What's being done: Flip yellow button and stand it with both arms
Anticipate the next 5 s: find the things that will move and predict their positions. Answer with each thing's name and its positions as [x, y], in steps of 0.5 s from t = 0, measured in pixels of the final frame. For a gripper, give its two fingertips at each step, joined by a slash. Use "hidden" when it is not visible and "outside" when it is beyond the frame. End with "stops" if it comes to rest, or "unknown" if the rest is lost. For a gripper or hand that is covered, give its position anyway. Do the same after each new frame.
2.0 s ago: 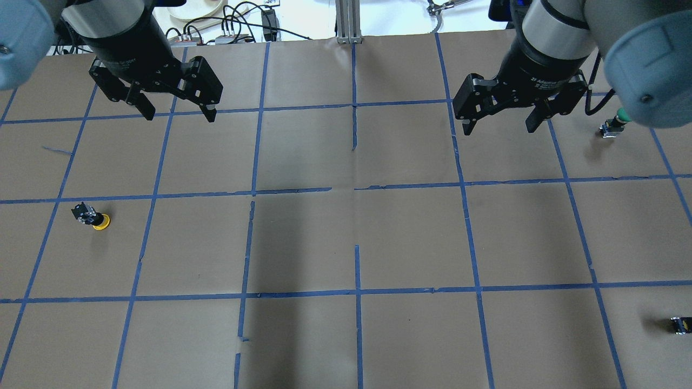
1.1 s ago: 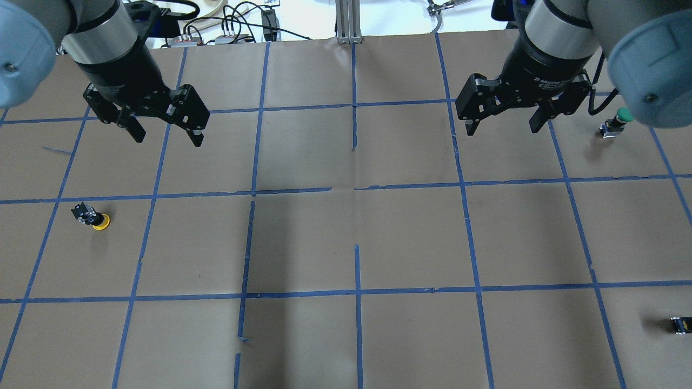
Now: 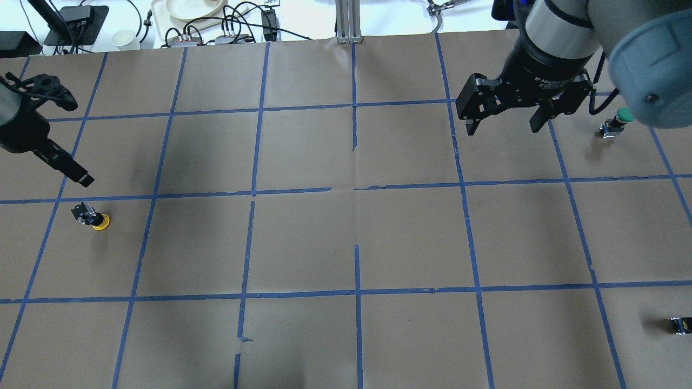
yellow push button: [91, 217] [91, 217] [91, 217] [91, 217] [91, 217] [105, 210] [168, 187] [253, 152] [321, 116] [349, 88] [377, 60]
robot's left gripper: [64, 160]/[91, 180] [58, 172]/[77, 199] [68, 189]/[84, 215] [77, 196]/[94, 220] [85, 205]/[93, 216] [95, 199]/[102, 209] [159, 176]/[167, 183] [241, 146]/[250, 150] [308, 114]/[317, 107] [348, 83]/[354, 65] [364, 63]/[368, 40]
robot's right gripper: [472, 130]/[532, 127] [472, 130]/[532, 127] [473, 131]/[532, 128] [473, 131]/[532, 128] [473, 131]/[532, 128] [472, 131]/[532, 128] [472, 131]/[532, 128] [474, 123]/[534, 121] [491, 95]/[546, 111] [481, 64]/[515, 109] [440, 1]/[447, 79]

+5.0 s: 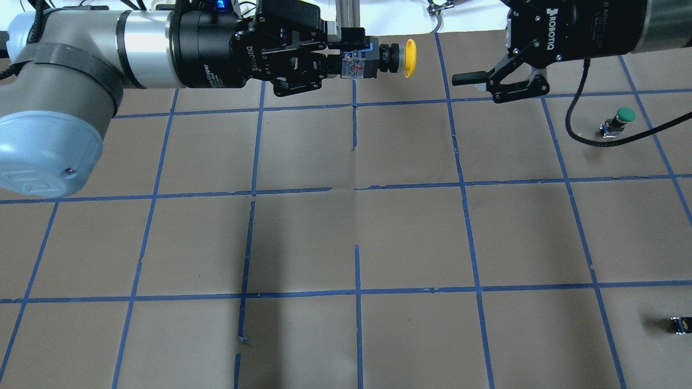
yellow push button: [378, 58] [379, 56] [379, 57] [380, 58] [382, 58] [383, 56] [397, 48] [438, 76] [479, 125] [516, 178] [606, 205]
robot's left gripper: [365, 62]/[368, 40] [366, 61]/[369, 38] [366, 61]/[369, 39] [366, 61]/[370, 39] [367, 63]/[371, 41] [365, 68]/[370, 37] [348, 84]/[360, 35] [312, 113]/[335, 80] [262, 128]/[294, 107] [191, 129]/[237, 127] [164, 130]/[215, 136]
robot's right gripper: [438, 1]/[445, 79] [412, 24]/[421, 102] [395, 42]/[407, 117] [389, 38]/[398, 95] [390, 32]/[395, 79] [390, 37]/[394, 74] [397, 31]/[401, 68] [450, 54]/[461, 81] [496, 132]/[516, 139] [538, 186]/[555, 179] [627, 208]/[636, 192]

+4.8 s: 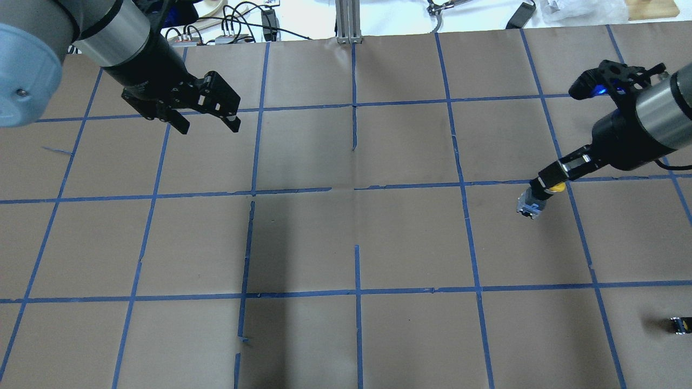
yellow push button: [540, 198] [655, 210] [667, 210] [672, 213] [660, 219] stops
robot's left gripper: [169, 130]/[219, 135] [164, 127]/[215, 132] [154, 121]/[205, 127] stops
robot's right gripper: [584, 200]/[597, 187] [665, 209]/[670, 189] [690, 212]/[680, 191] [687, 226]/[672, 209] [676, 224]/[662, 207] outside/[673, 183] outside outside [613, 129]/[617, 88] [521, 147]/[549, 111] [488, 154]/[533, 124]

